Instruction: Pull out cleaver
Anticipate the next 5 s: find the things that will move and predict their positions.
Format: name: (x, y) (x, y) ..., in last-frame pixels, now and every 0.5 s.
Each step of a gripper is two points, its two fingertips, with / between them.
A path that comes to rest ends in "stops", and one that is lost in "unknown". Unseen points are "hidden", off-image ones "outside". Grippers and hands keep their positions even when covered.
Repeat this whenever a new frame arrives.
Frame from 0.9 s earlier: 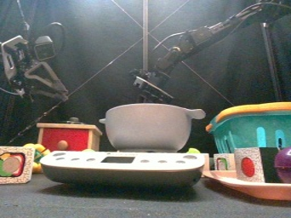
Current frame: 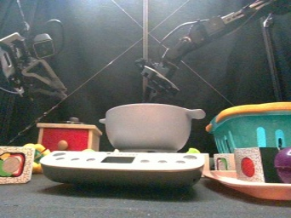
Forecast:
toy cleaver with white blade: hidden hidden hidden (164, 83) (164, 81) (169, 83) (174, 88) (177, 90) (178, 92) (180, 93) (180, 94)
grey bowl with handles: (149, 127) (149, 127) (149, 127) (149, 127) (149, 127) (149, 127) (149, 127) (146, 128) (141, 128) (137, 127) (136, 123)
left gripper: (66, 91)/(65, 97) (66, 91)/(65, 97) (68, 86)/(67, 93) (69, 82)/(69, 88) (72, 82)/(71, 89) (90, 97)/(89, 103) (116, 109)/(112, 113) (127, 113)/(120, 117) (129, 117)/(119, 121) (130, 120)/(119, 124) (129, 115)/(118, 121)
right gripper: (144, 112)/(147, 113) (150, 103)/(153, 105) (157, 89)/(160, 91) (164, 75)/(168, 78) (170, 67)/(173, 69) (175, 69)/(178, 72) (180, 74)/(183, 77) (183, 77)/(186, 80) (184, 78)/(187, 81) stops

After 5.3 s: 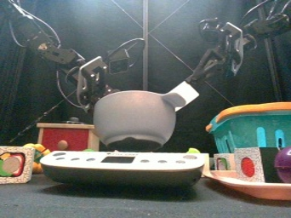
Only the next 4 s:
toy cleaver with white blade: (180, 94) (181, 96) (181, 96) (182, 98) (183, 100) (183, 102) stops
grey bowl with handles: (135, 121) (133, 121) (130, 123) (131, 109) (127, 116) (126, 124) (131, 124) stops
left gripper: (129, 112)/(118, 120) (125, 113)/(114, 121) (128, 111)/(117, 118) (132, 99)/(122, 107) (134, 101)/(120, 111) (138, 103)/(120, 115) (143, 99)/(126, 109) (136, 90)/(125, 96) (120, 81)/(114, 86)
right gripper: (186, 80)/(189, 83) (186, 81)/(190, 84) (186, 81)/(190, 85) (187, 83)/(191, 86) (188, 85)/(191, 88) (188, 87)/(191, 90) stops

